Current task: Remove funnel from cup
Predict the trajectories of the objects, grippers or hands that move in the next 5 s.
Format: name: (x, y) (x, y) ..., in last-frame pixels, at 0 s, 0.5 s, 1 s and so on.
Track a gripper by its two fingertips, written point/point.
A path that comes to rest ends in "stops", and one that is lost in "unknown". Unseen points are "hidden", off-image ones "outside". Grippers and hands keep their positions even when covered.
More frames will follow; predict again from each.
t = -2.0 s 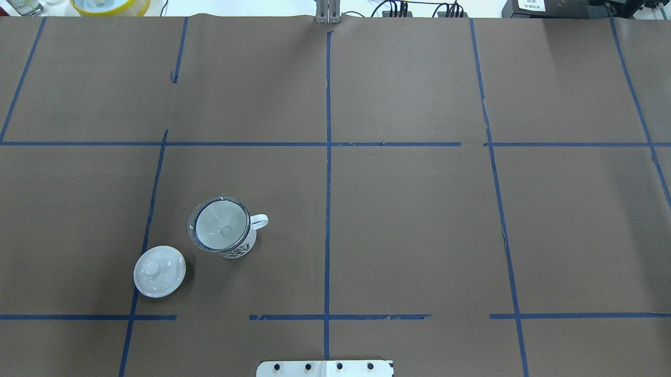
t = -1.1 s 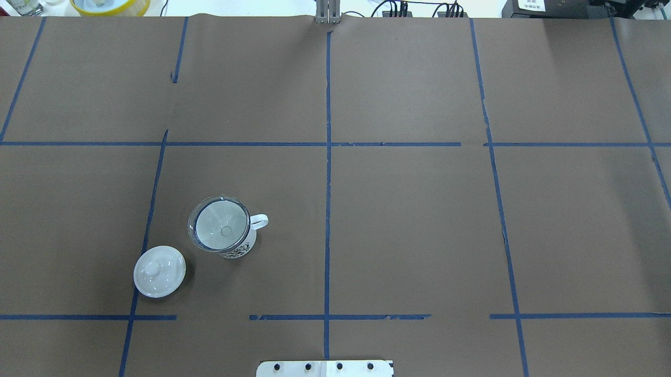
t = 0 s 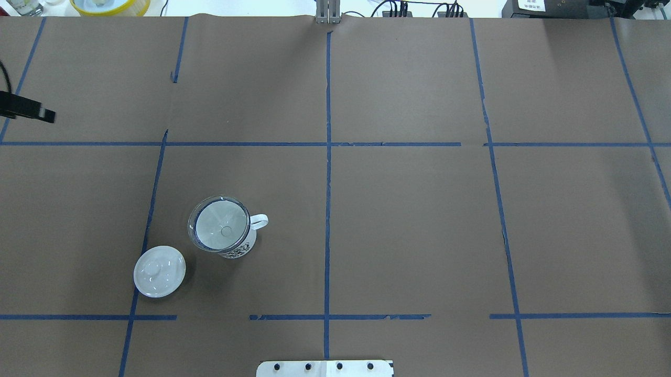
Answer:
clear glass funnel: (220, 224) (220, 224) (220, 224) (220, 224) (213, 206) (203, 177) (192, 149) (198, 118) (217, 85) (205, 82) (202, 93)
robot's left gripper: (10, 113)/(46, 118) (139, 159)/(178, 153) (211, 197)/(255, 187) (226, 218)/(264, 210) (244, 219)/(251, 217) (239, 214)/(241, 214) (215, 147)/(217, 147) (230, 82)/(231, 81) (224, 54)/(224, 52) (207, 60)/(207, 59) (202, 73)/(202, 72)

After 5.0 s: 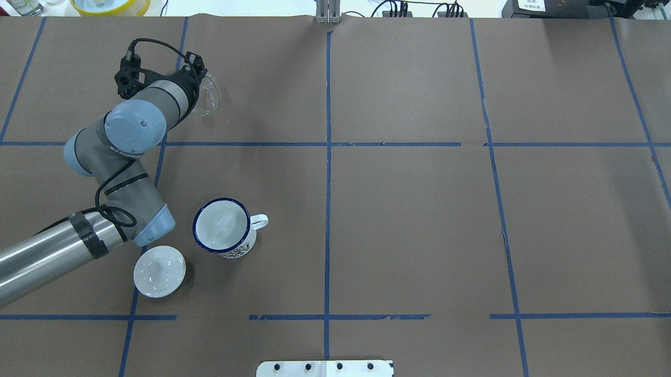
robot's left gripper: (202, 74)/(202, 72) (202, 80)/(203, 75) (200, 84)/(209, 58) (173, 110)/(198, 84) (105, 152)/(143, 136) (106, 223)/(151, 217) (125, 263)/(169, 260) (129, 269)/(168, 267) (137, 271)/(170, 269) stops

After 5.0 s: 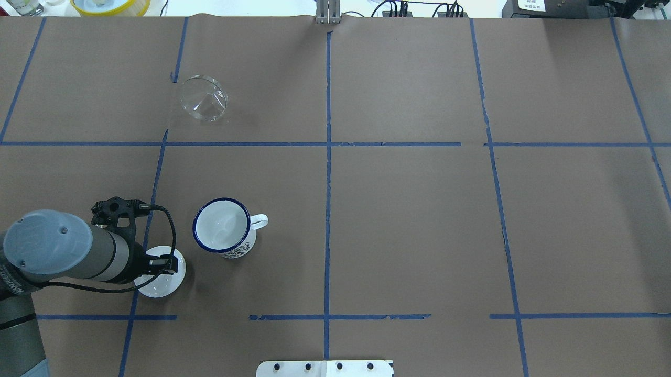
white round lid: (159, 271) (159, 271) (160, 265) (138, 248) (180, 230) (217, 216) (220, 216) (220, 218) (221, 220) stops
robot's left gripper: (141, 271)/(170, 270) (148, 271)/(165, 270) (146, 265)/(163, 264) (119, 249)/(137, 247) (167, 226)/(185, 224) (203, 216)/(221, 213) (207, 215)/(224, 213) (205, 216)/(223, 213) (206, 217)/(223, 215) (208, 224)/(226, 221) (208, 225)/(225, 223)

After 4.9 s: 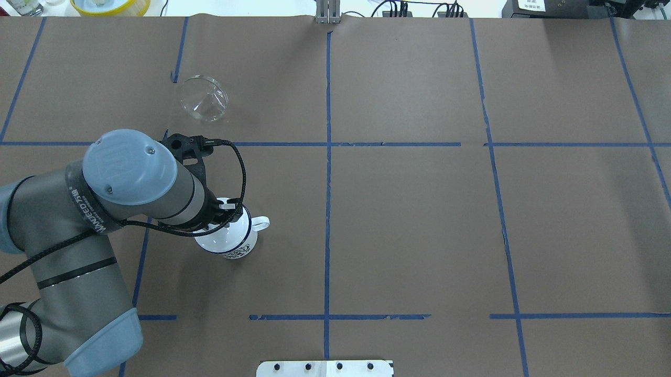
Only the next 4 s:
robot's left gripper: (208, 225)/(225, 222) (208, 225)/(225, 223) (196, 225)/(233, 220) (152, 184)/(199, 186) outside/(29, 123) outside outside stops

